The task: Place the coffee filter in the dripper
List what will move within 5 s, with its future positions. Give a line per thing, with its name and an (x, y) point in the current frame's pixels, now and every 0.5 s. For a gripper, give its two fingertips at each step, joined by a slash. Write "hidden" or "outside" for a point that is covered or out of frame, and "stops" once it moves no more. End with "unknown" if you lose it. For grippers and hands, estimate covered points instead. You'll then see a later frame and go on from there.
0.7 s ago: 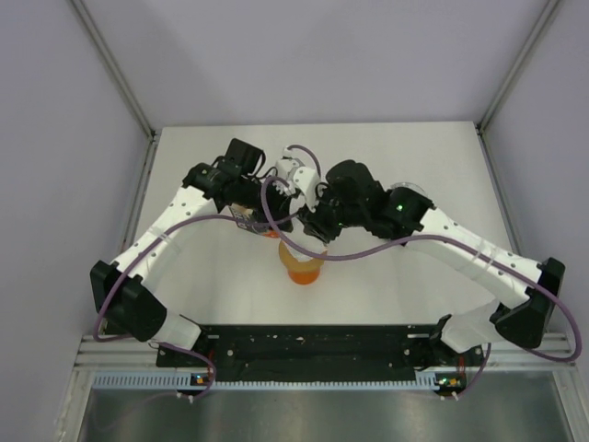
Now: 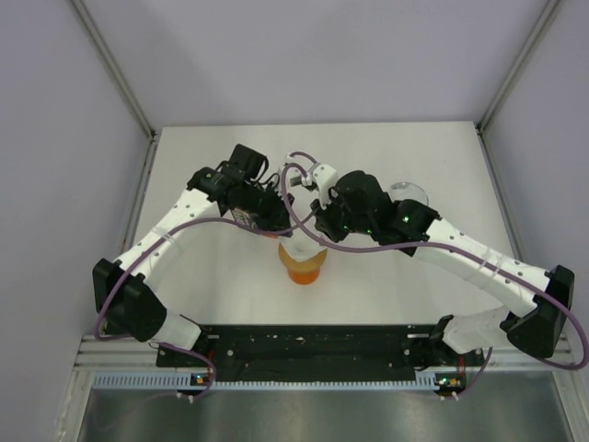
white paper coffee filter: (302, 241) (301, 241) (300, 240) (299, 239) (294, 237) (289, 234) (285, 229) (283, 226) stops
orange dripper with wooden collar: (302, 261) (301, 260) (300, 260) (299, 259) (294, 257) (289, 253) (286, 249) stops
robot's left gripper: (290, 232)/(292, 234) (290, 232)/(291, 234) (290, 231)/(292, 233) (290, 232)/(290, 233) (289, 234)/(290, 235) (282, 219)/(291, 231) (268, 209)/(283, 225) (260, 203)/(275, 216) (260, 211)/(270, 219) (256, 200)/(272, 215) (230, 178)/(254, 190)
robot's right gripper: (316, 225)/(319, 222) (317, 223)/(321, 219) (318, 226)/(322, 221) (312, 228)/(312, 227) (310, 230)/(310, 230) (309, 229)/(309, 229) (305, 230)/(306, 230) (298, 226)/(302, 221) (296, 224)/(301, 217) (292, 217)/(300, 206) (346, 166)/(365, 156)

